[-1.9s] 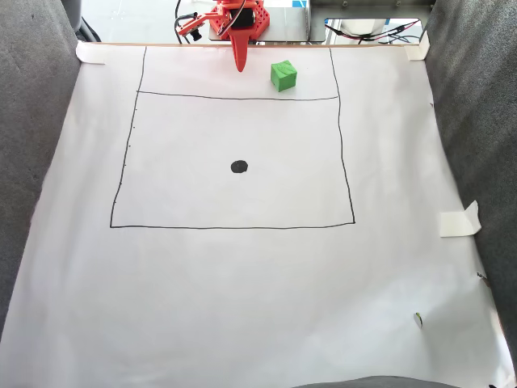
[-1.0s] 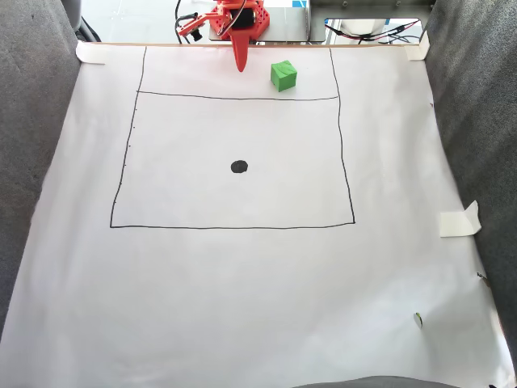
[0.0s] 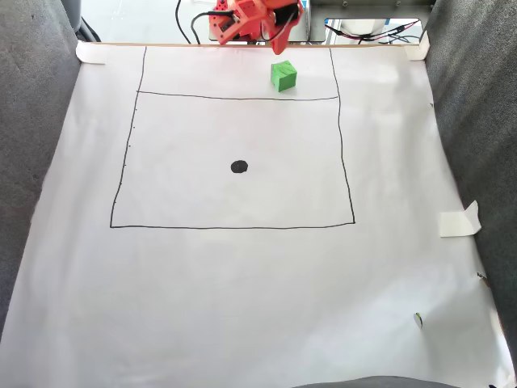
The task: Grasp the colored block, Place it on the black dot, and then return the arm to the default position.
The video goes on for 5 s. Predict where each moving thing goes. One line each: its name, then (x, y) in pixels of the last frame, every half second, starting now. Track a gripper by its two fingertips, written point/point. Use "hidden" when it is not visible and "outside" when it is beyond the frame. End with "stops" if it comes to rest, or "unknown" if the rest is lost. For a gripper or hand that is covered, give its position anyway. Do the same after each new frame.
gripper: (276, 53)/(276, 53) (292, 43)/(292, 43) (284, 49)/(284, 49) (279, 57)/(279, 57) (278, 56)/(289, 80) (276, 53)/(291, 83) (271, 53)/(286, 84) (268, 57)/(281, 88) (268, 62)/(280, 85) (268, 68)/(272, 76) (270, 82)/(271, 89)

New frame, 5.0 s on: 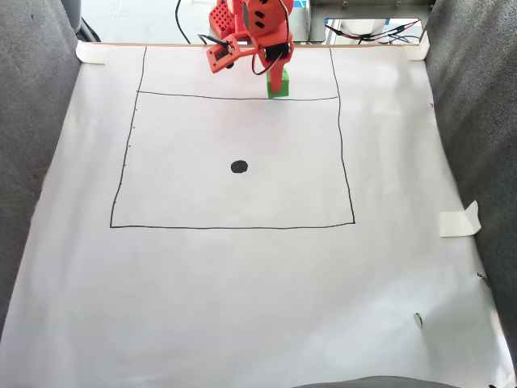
green block: (278, 83) (268, 102) (253, 123) (236, 141) (234, 152) (237, 158) stops
gripper: (270, 82)/(271, 89) (265, 100)/(262, 108) (253, 117)/(248, 124) (237, 138)/(231, 145) (236, 147)/(230, 155) (237, 155)/(232, 163) (238, 156)/(232, 163) (239, 151)/(226, 172) (240, 133)/(223, 160) (252, 91)/(244, 108) (257, 63)/(256, 70)

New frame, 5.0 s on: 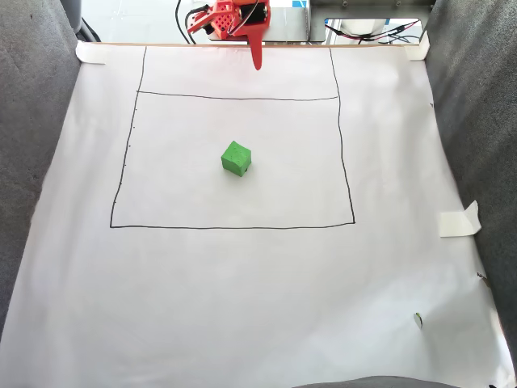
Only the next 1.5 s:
gripper: (257, 63)/(256, 70) (248, 67)/(248, 67) (234, 70)/(234, 70) (236, 71)/(236, 71)

